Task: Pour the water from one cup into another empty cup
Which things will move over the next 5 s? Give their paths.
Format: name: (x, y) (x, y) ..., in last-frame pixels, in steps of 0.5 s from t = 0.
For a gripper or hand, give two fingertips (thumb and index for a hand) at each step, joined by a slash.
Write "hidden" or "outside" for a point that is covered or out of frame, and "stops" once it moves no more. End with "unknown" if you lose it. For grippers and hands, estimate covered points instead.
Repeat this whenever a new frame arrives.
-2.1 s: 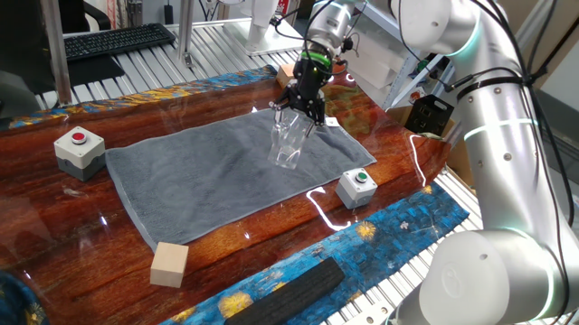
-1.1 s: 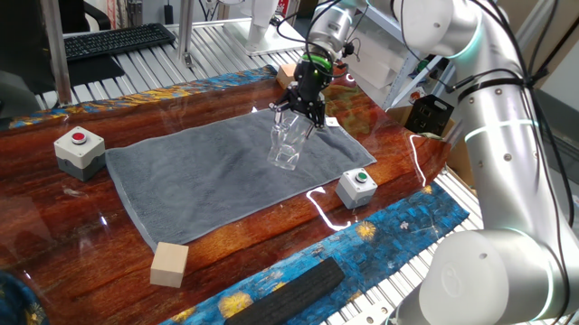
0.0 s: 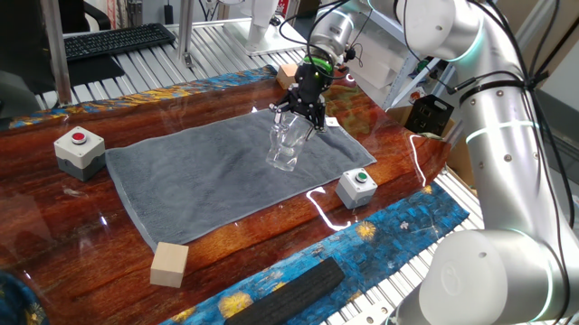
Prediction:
gripper: (275, 133)/(304, 145) (275, 131)/(304, 144) (275, 131)/(304, 144) (275, 132)/(303, 145) (275, 131)/(303, 145) (275, 129)/(303, 143) (274, 130)/(303, 144) (275, 130)/(303, 144) (275, 128)/(305, 140) (273, 127)/(303, 137) (268, 123)/(300, 133)

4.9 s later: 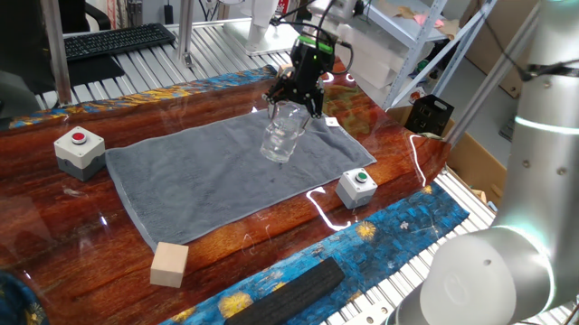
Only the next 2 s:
clear measuring cup: (283, 132) (280, 136) (280, 142) (280, 148) (280, 153)
human hand: outside outside outside (109, 11)/(126, 11) (123, 18)/(143, 17)
gripper: (269, 122)/(300, 132) (265, 125)/(297, 133) (265, 132)/(298, 137) (266, 139)/(298, 142) (266, 147)/(299, 149)

